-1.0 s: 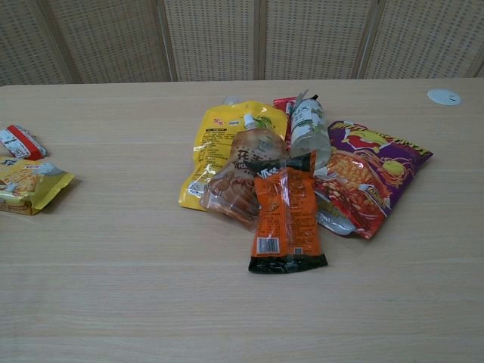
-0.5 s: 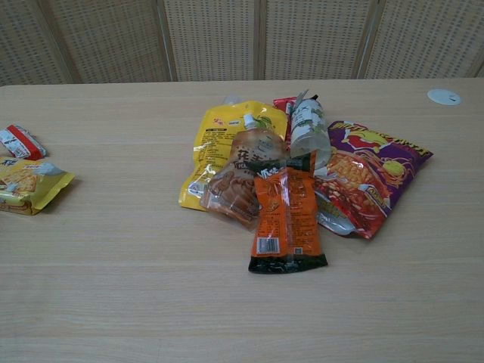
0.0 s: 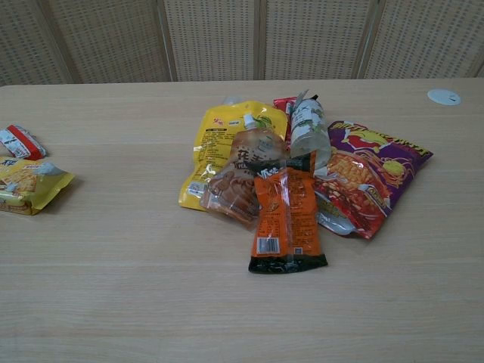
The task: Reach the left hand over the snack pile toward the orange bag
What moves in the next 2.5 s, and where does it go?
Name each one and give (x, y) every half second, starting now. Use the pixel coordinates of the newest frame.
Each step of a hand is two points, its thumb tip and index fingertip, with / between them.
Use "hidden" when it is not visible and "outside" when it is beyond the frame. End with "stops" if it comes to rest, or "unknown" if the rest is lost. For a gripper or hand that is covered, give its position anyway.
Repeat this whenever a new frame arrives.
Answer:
five-fingered robot hand: outside (85, 99)/(178, 14) (163, 147)/(268, 103) (216, 189)/(323, 174) (242, 218)/(334, 217) (252, 232)/(311, 227)

